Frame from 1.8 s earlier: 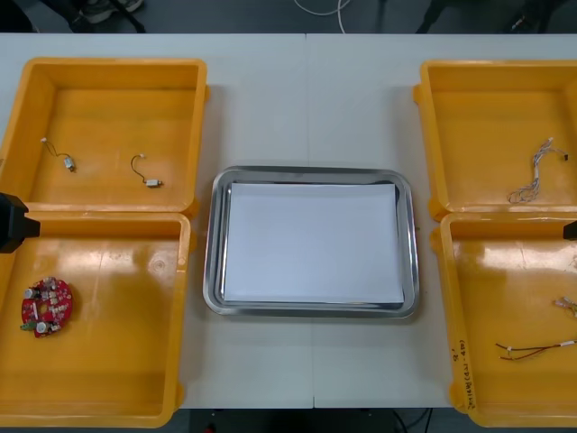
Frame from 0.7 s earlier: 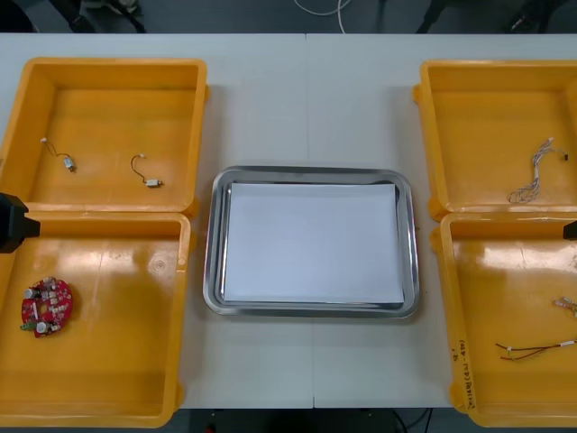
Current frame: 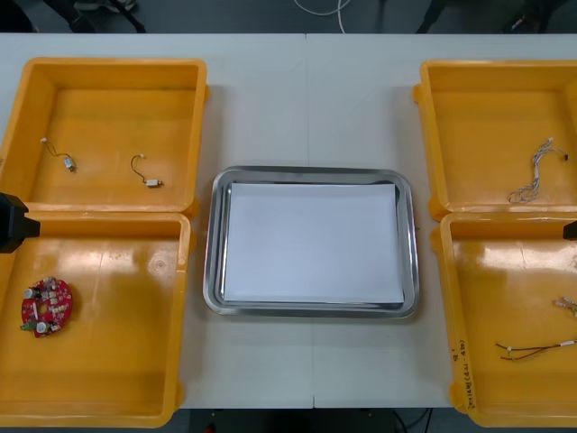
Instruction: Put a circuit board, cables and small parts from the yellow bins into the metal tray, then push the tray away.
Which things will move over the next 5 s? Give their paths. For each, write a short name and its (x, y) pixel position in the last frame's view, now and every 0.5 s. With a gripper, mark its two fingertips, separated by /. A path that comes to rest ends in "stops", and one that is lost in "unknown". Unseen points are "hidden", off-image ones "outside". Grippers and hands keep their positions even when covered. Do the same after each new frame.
robot's left gripper: (37, 230)/(0, 230) (37, 230)/(0, 230) (37, 230)/(0, 230) (37, 230)/(0, 230) (37, 230)/(0, 230) (43, 242)/(7, 243) (45, 245)/(9, 246) (21, 281)/outside outside (4, 295)/outside (3, 302)/outside
robot's right gripper: (565, 235)/outside (565, 235)/outside (565, 235)/outside (565, 235)/outside (565, 235)/outside (573, 226)/outside (575, 226)/outside (570, 238)/outside (564, 258)/outside outside outside

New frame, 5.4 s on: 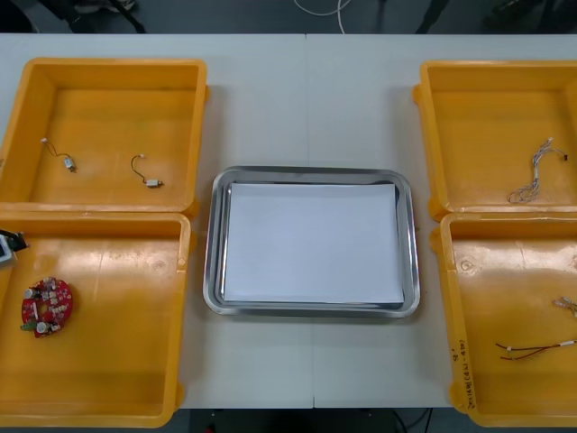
robot's left gripper: outside outside (9, 338)/(1, 309) (18, 334)/(10, 306) (26, 334)/(19, 306) (28, 337)/(21, 309) (24, 338)/(17, 309) (25, 334)/(19, 306) (26, 328)/(22, 311) (24, 321)/(24, 318) (24, 319)/(23, 316)
robot's right gripper: outside outside outside (575, 320)/outside (562, 328)/outside (558, 332)/(575, 362) (554, 332)/(570, 362) (554, 334)/(571, 365) (550, 334)/(565, 363) (557, 347)/(558, 347) (559, 346)/(560, 347)

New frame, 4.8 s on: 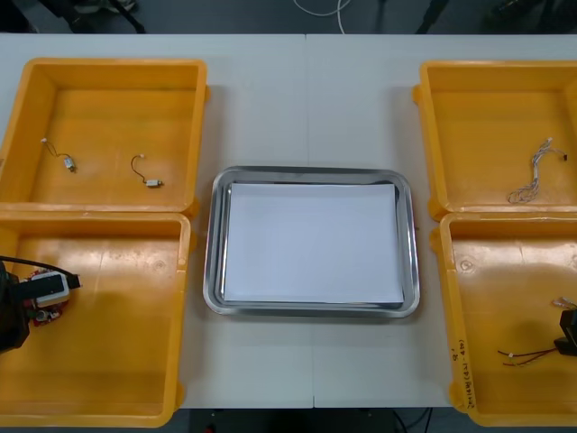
round red circuit board: (45, 297) (43, 294) (48, 276) (69, 257) (132, 224) (183, 205) (222, 205) (243, 224) (257, 244) (257, 250) (257, 255)
multicoloured wire harness: (553, 337) (559, 331) (568, 323) (574, 303) (575, 272) (571, 239) (541, 231) (520, 232) (507, 234) stops
robot's left gripper: (24, 320)/(24, 317) (19, 319)/(19, 316) (24, 297)/(23, 294) (38, 286)/(37, 283) (107, 247)/(105, 244) (170, 228)/(169, 225) (207, 230)/(206, 227) (242, 245)/(241, 243) (245, 265)/(243, 262) (244, 272)/(242, 270) (245, 276)/(241, 269)
robot's right gripper: (557, 346)/(557, 347) outside outside outside outside outside (551, 223)/(552, 223) (515, 229)/(515, 229) stops

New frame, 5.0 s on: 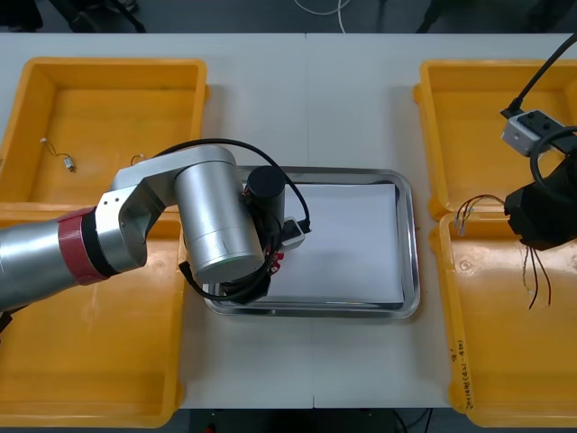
multicoloured wire harness: (508, 236) (503, 238) (467, 241) (420, 244) (382, 250) (370, 258) (365, 270) (357, 272) (353, 271) stops
robot's left gripper: (244, 275)/(242, 270) (250, 286)/(237, 261) (253, 265)/(238, 241) (227, 224)/(206, 202) (192, 165)/(165, 148) (119, 142)/(87, 132) (83, 144)/(49, 141) (63, 148)/(30, 151) (59, 137)/(28, 140) (75, 145)/(47, 148) (84, 155)/(56, 160)
robot's right gripper: (514, 227)/(515, 227) (512, 227)/(513, 227) (480, 232)/(480, 232) (416, 234)/(417, 234) (379, 240)/(379, 240) (364, 246)/(364, 245) (359, 263)/(359, 263) (347, 265)/(347, 264) (339, 267)/(340, 264) (336, 280)/(346, 254) (336, 277)/(346, 251)

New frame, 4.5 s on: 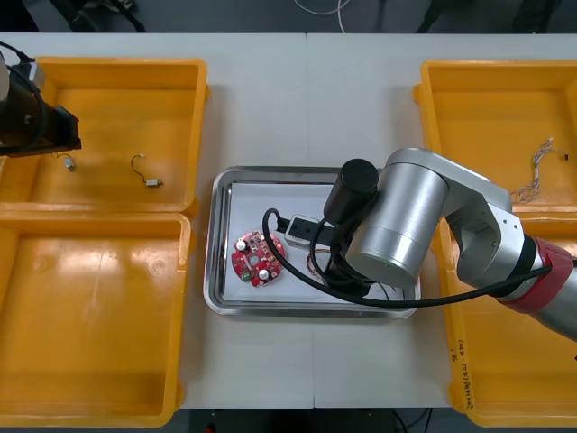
robot's left gripper: (77, 146)/(48, 149) (83, 156)/(56, 160) (75, 163)/(47, 167) (75, 159)/(47, 164) (83, 161)/(56, 166) (81, 162)/(59, 166) (77, 163)/(72, 164) (80, 165)/(75, 166) (73, 152)/(67, 152) (96, 137)/(90, 136) (176, 156)/(169, 155)
robot's right gripper: (336, 280)/(346, 254) (336, 276)/(346, 249) (364, 226)/(380, 202) (393, 182)/(416, 164) (421, 155)/(452, 146) (474, 138)/(508, 135) (517, 134)/(550, 139) (532, 125)/(564, 131) (564, 136)/outside (553, 147)/outside (543, 157)/(571, 163)

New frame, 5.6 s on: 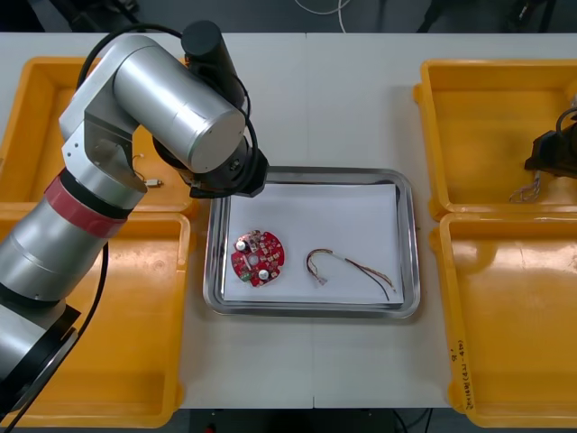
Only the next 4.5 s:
bundled white cable: (536, 172) (538, 172) (542, 170) (548, 162) (556, 148) (517, 143) (439, 159) (381, 182) (357, 198) (349, 210)
robot's left gripper: (239, 182)/(233, 182) (255, 202)/(250, 201) (255, 210)/(250, 209) (264, 214)/(238, 209) (250, 189)/(221, 187) (199, 153)/(168, 157) (148, 151)/(118, 151) (150, 161)/(122, 164) (167, 168)/(141, 170) (169, 179)/(143, 181)
robot's right gripper: (528, 166)/(554, 172) (529, 170)/(555, 175) (541, 171)/(541, 171) (546, 159)/(547, 159) (565, 141)/(566, 141) (515, 129)/(515, 128) (425, 158)/(425, 157) (372, 175)/(373, 175) (355, 200)/(355, 200) (348, 209)/(348, 208)

